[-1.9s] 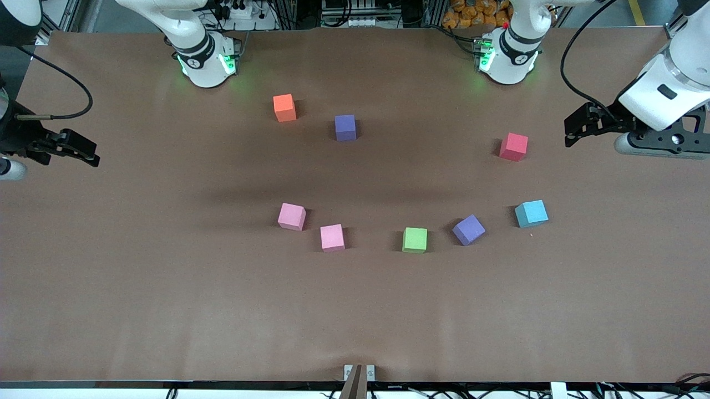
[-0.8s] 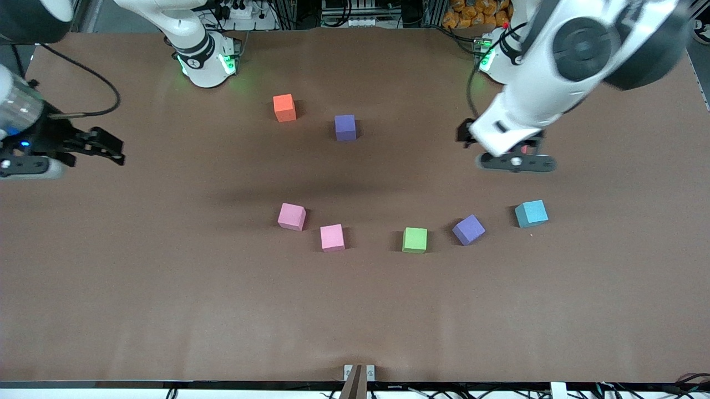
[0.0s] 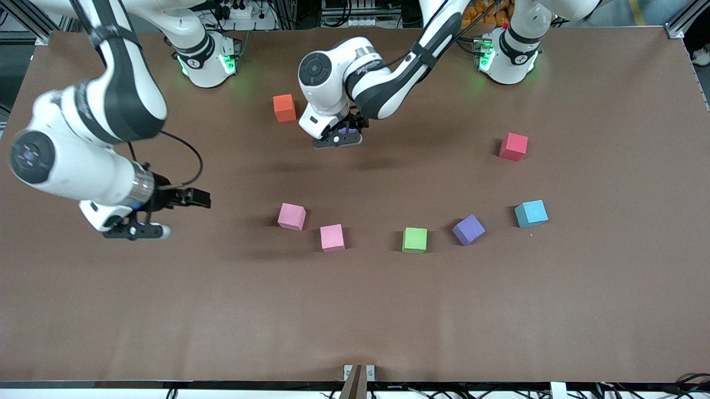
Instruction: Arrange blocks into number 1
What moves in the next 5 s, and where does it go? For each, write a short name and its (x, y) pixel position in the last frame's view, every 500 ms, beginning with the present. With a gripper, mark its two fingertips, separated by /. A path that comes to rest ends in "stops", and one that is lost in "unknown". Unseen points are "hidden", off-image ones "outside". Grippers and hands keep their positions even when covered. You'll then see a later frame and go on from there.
purple block: (345, 127) (345, 128) (346, 130) (346, 134) (346, 144) (346, 154) stops
pink block: (292, 216) (292, 216) (292, 216) (292, 216) (292, 217) (293, 217) (291, 218) (288, 220) (286, 215) (299, 192) (332, 180)
robot's left gripper: (329, 134)/(358, 130) (328, 135)/(356, 131) (328, 127)/(354, 125) (330, 126)/(356, 123) (335, 127)/(352, 125) (335, 146)/(353, 148) (333, 153)/(351, 155) (326, 154)/(354, 157) (332, 162)/(362, 163) (378, 203)/(409, 199) (389, 228)/(421, 228)
robot's right gripper: (175, 205)/(209, 204) (206, 226)/(238, 225) (239, 228)/(269, 233) (262, 225)/(290, 233) (271, 221)/(299, 227) (273, 218)/(300, 225) (276, 216)/(303, 222) (280, 217)/(298, 221) (270, 216)/(289, 220) (288, 190)/(308, 192) (330, 179)/(349, 178)

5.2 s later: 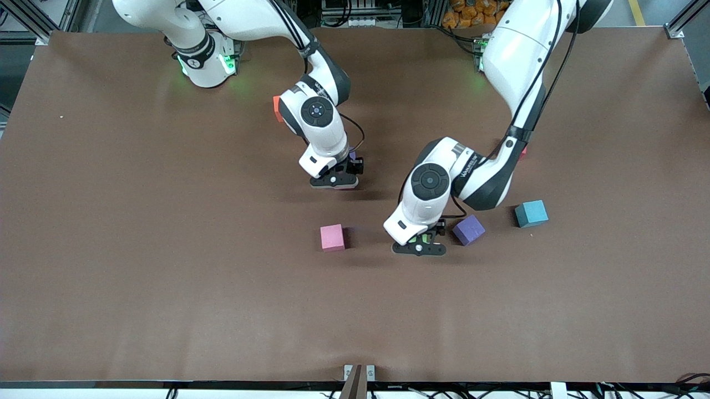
green block: (415, 239) (415, 239) (418, 240) (418, 241) (409, 229) (378, 184) (342, 122) (339, 113) (339, 114) (344, 124) (346, 130)
robot's left gripper: (396, 234)/(428, 235) (400, 242)/(431, 244) (398, 241)/(427, 244) (403, 243)/(422, 244) (401, 239)/(420, 240) (363, 185)/(382, 185) (334, 123)/(352, 122) (329, 115)/(346, 113) (329, 116)/(346, 115) (333, 127)/(350, 126) (333, 132)/(350, 132)
robot's right gripper: (334, 178)/(353, 177) (335, 176)/(354, 176) (335, 173)/(353, 172) (330, 173)/(357, 173) (296, 189)/(326, 192) (244, 196)/(273, 198) (241, 207)/(271, 207) (249, 233)/(280, 233) (282, 242)/(313, 240) (298, 247)/(328, 244) (312, 243)/(340, 239)

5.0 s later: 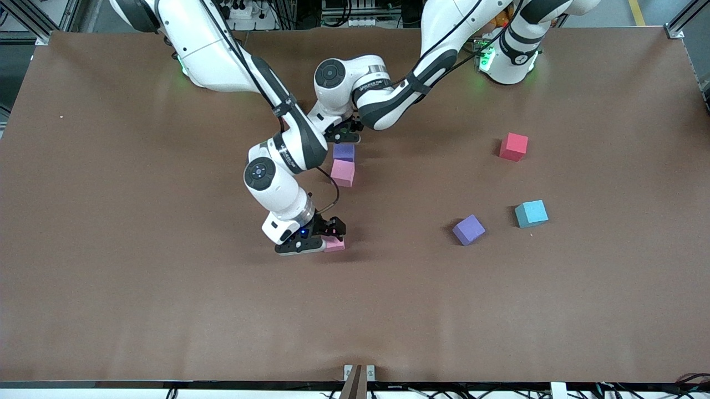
pink block: (332, 237) (333, 238) (332, 239) (330, 239) (327, 233) (325, 221) (300, 227) (289, 226) (328, 201) (340, 191) (343, 190)
robot's left gripper: (333, 132)/(350, 132) (334, 133)/(351, 135) (337, 138)/(354, 140) (338, 140)/(356, 141) (331, 140)/(358, 142) (334, 141)/(363, 141) (391, 197)/(423, 191) (432, 228)/(460, 213) (444, 236)/(469, 218) (453, 237)/(477, 220) (457, 239)/(480, 221)
robot's right gripper: (312, 243)/(340, 239) (318, 241)/(346, 236) (321, 241)/(344, 238) (321, 244)/(339, 241) (314, 236)/(331, 234) (315, 222)/(332, 222) (278, 234)/(296, 235) (279, 229)/(297, 229) (322, 201)/(339, 200) (332, 192)/(349, 191) (335, 192)/(352, 191)

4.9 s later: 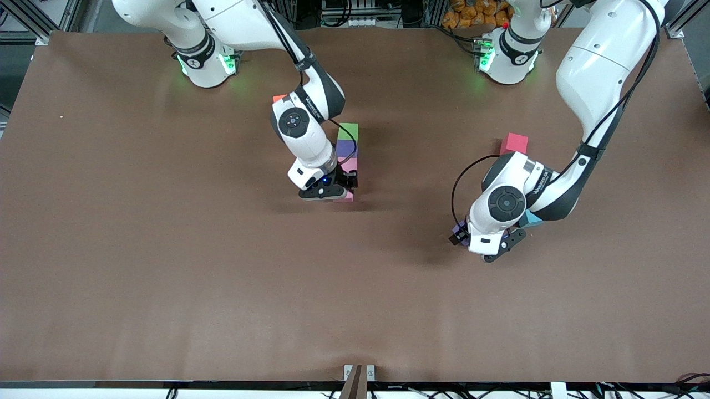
purple block: (469, 229) (469, 230) (471, 231) (454, 218) hidden hidden hidden hidden hidden hidden hidden
robot's left gripper: (458, 238)/(481, 221) (457, 238)/(480, 221) (461, 236)/(476, 225) (440, 219)/(456, 211) (372, 162)/(390, 155) (334, 104)/(351, 98) (338, 96)/(354, 92) (341, 104)/(357, 103) (343, 114)/(359, 113) (342, 117)/(358, 116) (341, 119)/(356, 119)
robot's right gripper: (334, 192)/(351, 191) (336, 192)/(355, 191) (329, 195)/(357, 193) (263, 208)/(293, 210) (182, 206)/(217, 210) (132, 188)/(172, 193) (104, 179)/(146, 186) (79, 175)/(121, 183) stops

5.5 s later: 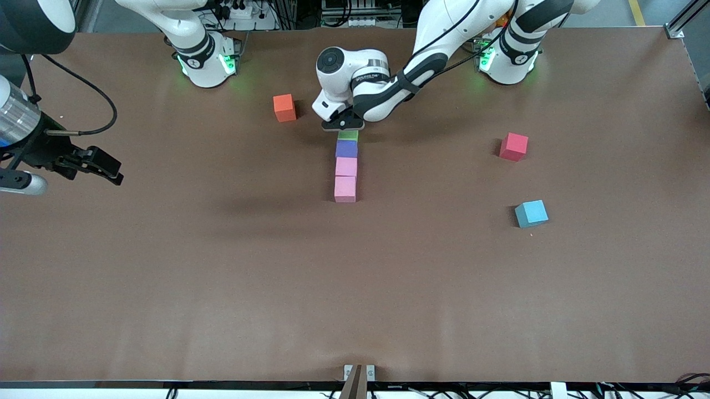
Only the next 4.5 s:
robot's left gripper: (339, 122)/(359, 121) (336, 124)/(361, 122) (333, 119)/(360, 117) (338, 140)/(368, 133) (400, 208)/(431, 195) (463, 232)/(496, 216) (506, 230)/(541, 217) (534, 212)/(571, 202) (546, 180)/(585, 172) (574, 166)/(618, 161)
robot's right gripper: (77, 176)/(120, 181) (72, 178)/(114, 183) (60, 186)/(102, 191) (40, 180)/(83, 184) (36, 165)/(81, 168) (22, 167)/(68, 171) stops

